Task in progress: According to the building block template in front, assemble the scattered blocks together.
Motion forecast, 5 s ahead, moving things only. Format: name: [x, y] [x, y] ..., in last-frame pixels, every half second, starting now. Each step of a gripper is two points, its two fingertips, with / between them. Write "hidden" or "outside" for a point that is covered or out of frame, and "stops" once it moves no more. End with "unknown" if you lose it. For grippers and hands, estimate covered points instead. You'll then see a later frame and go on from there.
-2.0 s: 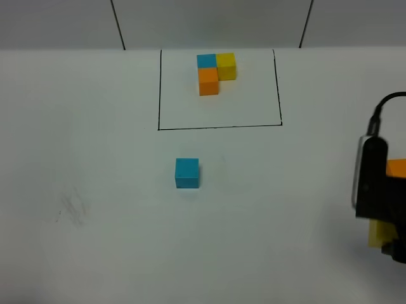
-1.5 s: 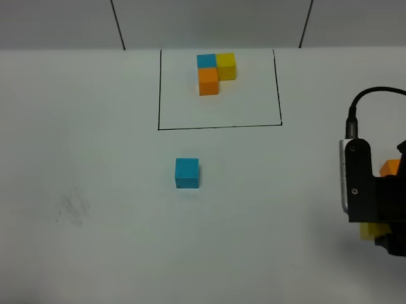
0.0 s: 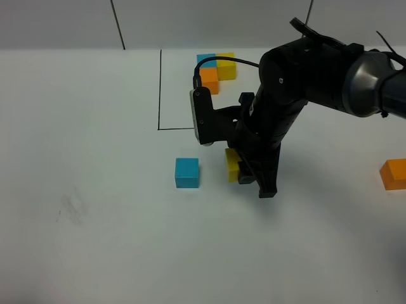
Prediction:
yellow cube: [239, 165] [226, 163] [214, 161] [210, 163] [208, 165] [208, 168] [208, 171] [211, 171] [217, 173] [210, 174] [204, 174]
black robot gripper: [245, 178]/[242, 157] [231, 176]/[229, 155] [218, 174]/[217, 154] [213, 176]/[212, 156] [211, 179]/[210, 158] [210, 181]/[210, 160] [209, 183]/[210, 162] [212, 183]/[213, 162] [216, 185]/[218, 164] [210, 185]/[211, 164] [203, 186]/[205, 165]

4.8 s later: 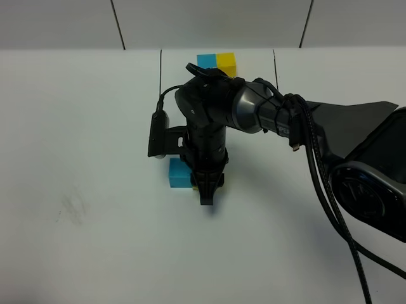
black robot gripper: [204, 186]/[206, 165] [202, 186]/[202, 165] [204, 186]/[204, 165] [204, 185]/[203, 164] [203, 185]/[202, 163] [202, 186]/[201, 161] [201, 187]/[201, 159] [202, 191]/[200, 155] [209, 179]/[208, 141] [220, 156]/[221, 123] [246, 141]/[250, 116]

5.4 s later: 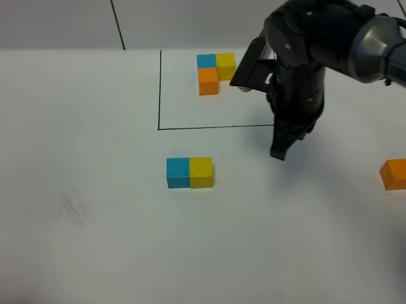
orange cube: [395, 174] [395, 174] [395, 174] [395, 174] [395, 174] [397, 174] [399, 174] [395, 160] [372, 152] [314, 174] [256, 196]
black robot gripper: [284, 141]/[292, 122] [348, 161]/[361, 145] [375, 169]/[395, 155] [375, 169]/[401, 155] [375, 169]/[405, 157] [381, 174]/[405, 164] [387, 179]/[405, 170] [383, 167]/[405, 156] [360, 159]/[385, 147] [303, 182]/[327, 167] [245, 205]/[268, 188]

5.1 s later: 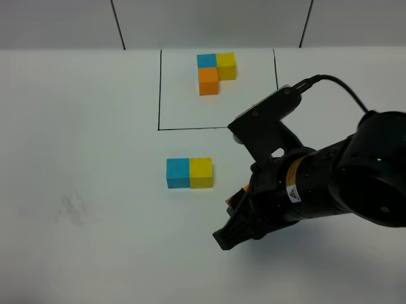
orange cube: [242, 201] [218, 194] [199, 191] [188, 192] hidden [180, 195] [184, 199] [178, 201] [174, 202] [176, 200] [174, 198]
black robot gripper: [232, 210]/[254, 193] [208, 204]/[230, 187] [188, 199]/[211, 184] [174, 197]/[198, 186] [163, 199]/[189, 189] [166, 199]/[194, 193] [170, 201]/[199, 197] [164, 202]/[193, 200] [160, 203]/[189, 201] [162, 201]/[191, 199] [159, 199]/[189, 197]

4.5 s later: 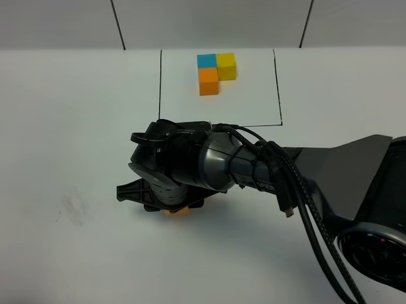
orange cube: [176, 200] [174, 198] [176, 197] [178, 195] [178, 194] [179, 194] [180, 195] [180, 194] [180, 192] [179, 191] [178, 190]
black robot gripper: [162, 201]/[191, 199] [159, 199]/[189, 198] [161, 198]/[191, 196] [163, 196]/[192, 195] [163, 195]/[192, 193] [164, 195]/[193, 194] [166, 196]/[195, 194] [166, 194]/[195, 193] [166, 193]/[195, 192] [165, 192]/[194, 191] [164, 190]/[192, 190]

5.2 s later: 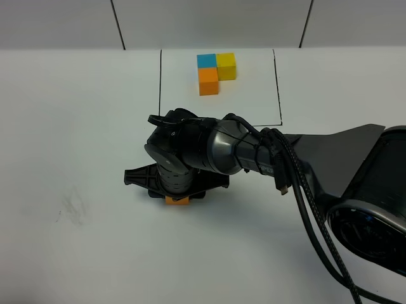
black robot gripper: [163, 189]/[192, 190] [162, 191]/[191, 191] [164, 192]/[192, 192] [164, 192]/[193, 192] [164, 192]/[193, 192] [164, 191]/[193, 191] [158, 191]/[198, 189] [147, 190]/[207, 188] [149, 185]/[210, 183] [156, 175]/[207, 175] [172, 174]/[197, 174]

